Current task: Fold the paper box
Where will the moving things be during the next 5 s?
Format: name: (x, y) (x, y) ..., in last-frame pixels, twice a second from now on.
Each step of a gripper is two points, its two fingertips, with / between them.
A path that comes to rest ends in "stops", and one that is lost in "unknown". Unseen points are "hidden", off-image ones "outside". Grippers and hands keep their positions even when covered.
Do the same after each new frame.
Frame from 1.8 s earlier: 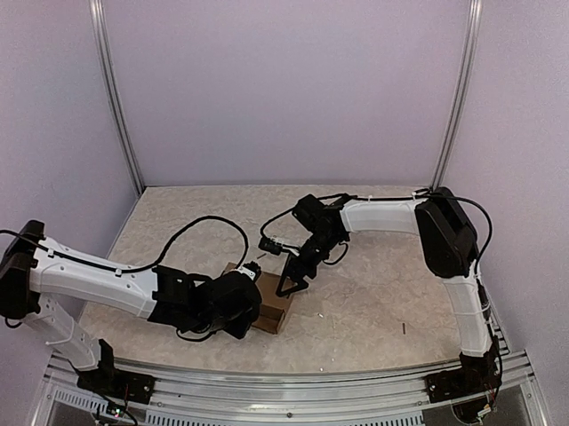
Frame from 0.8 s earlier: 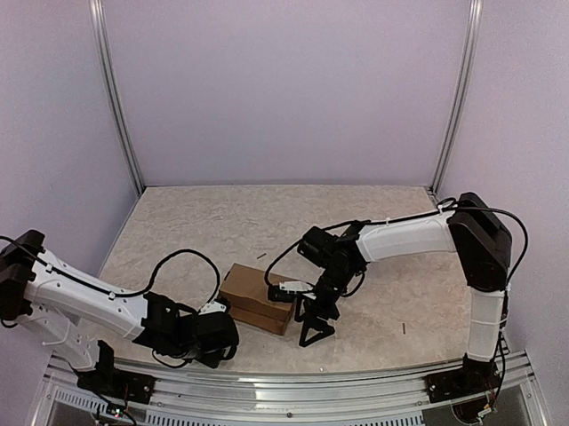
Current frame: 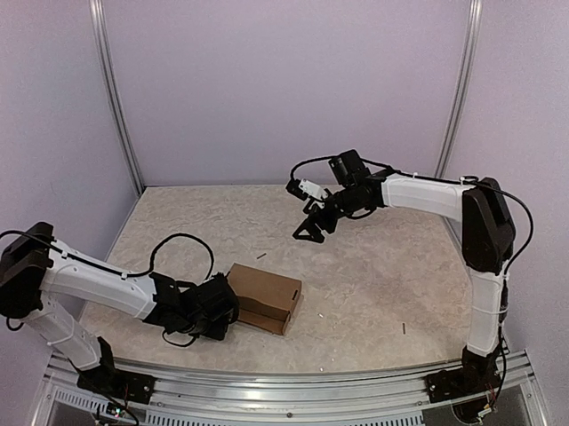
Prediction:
brown cardboard box: (260, 298) (268, 289) (274, 284) (278, 284) (279, 283) (281, 283) (282, 283) (284, 282) (283, 283) (281, 285) (279, 287)
robot's left gripper: (211, 320)/(224, 324) (215, 300)/(228, 304) (226, 297)/(238, 302) (240, 301)/(251, 307) (242, 298)/(252, 304) (245, 298)/(254, 304) (247, 297)/(257, 304) (250, 294)/(259, 301) (253, 290)/(262, 298) (255, 288)/(264, 295) (241, 299)/(249, 307)
robot's right gripper: (295, 236)/(306, 212) (300, 259)/(311, 234) (309, 275)/(319, 249) (303, 283)/(310, 256) (304, 247)/(315, 222) (291, 271)/(298, 250) (290, 276)/(297, 258) (288, 280)/(294, 263) (288, 281)/(293, 263) (288, 281)/(293, 264) (283, 287)/(287, 271)

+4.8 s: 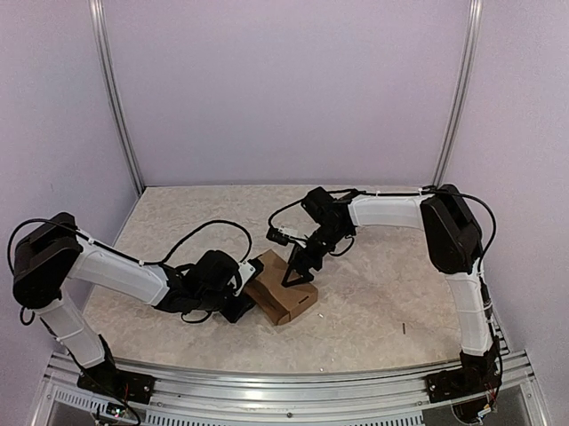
robot's left gripper: (245, 297)/(254, 305) (237, 299)/(246, 307) (230, 288)/(236, 292) (241, 281)/(246, 285) (238, 281)/(243, 286) (234, 281)/(239, 285) (241, 273)/(246, 278) (242, 269)/(247, 274) (238, 279)/(244, 284) (262, 326)/(264, 328) (275, 323)/(277, 325)
robot's right gripper: (284, 285)/(289, 268) (283, 288)/(287, 271) (284, 289)/(287, 273) (286, 291)/(288, 274) (286, 291)/(288, 274) (286, 292)/(286, 275) (289, 291)/(289, 274) (291, 289)/(293, 271) (312, 272)/(315, 254) (335, 291)/(339, 268) (319, 302)/(318, 279)

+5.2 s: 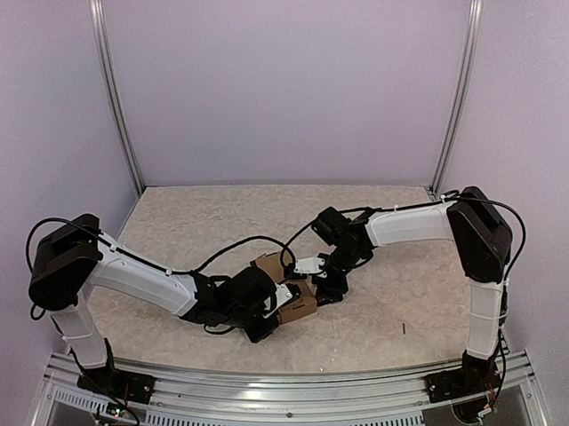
brown cardboard box: (284, 288) (291, 285) (297, 283) (297, 283) (297, 283) (293, 283) (292, 284) (297, 284) (298, 284) (296, 288) (295, 291)
robot's left gripper: (275, 320)/(276, 322) (274, 313)/(275, 314) (270, 310)/(271, 312) (251, 256)/(252, 257) (266, 265)/(266, 265) (279, 263)/(279, 263) (265, 252)/(265, 252) (287, 252)/(287, 252) (291, 253)/(291, 253) (289, 253)/(291, 254) (260, 244)/(265, 246)
robot's right gripper: (316, 306)/(314, 284) (316, 307)/(314, 285) (338, 305)/(336, 281) (332, 262)/(332, 254) (329, 271)/(329, 264) (316, 278)/(317, 271) (318, 280)/(319, 273) (320, 279)/(321, 272) (322, 280)/(324, 273) (322, 282)/(324, 274) (331, 284)/(333, 270)

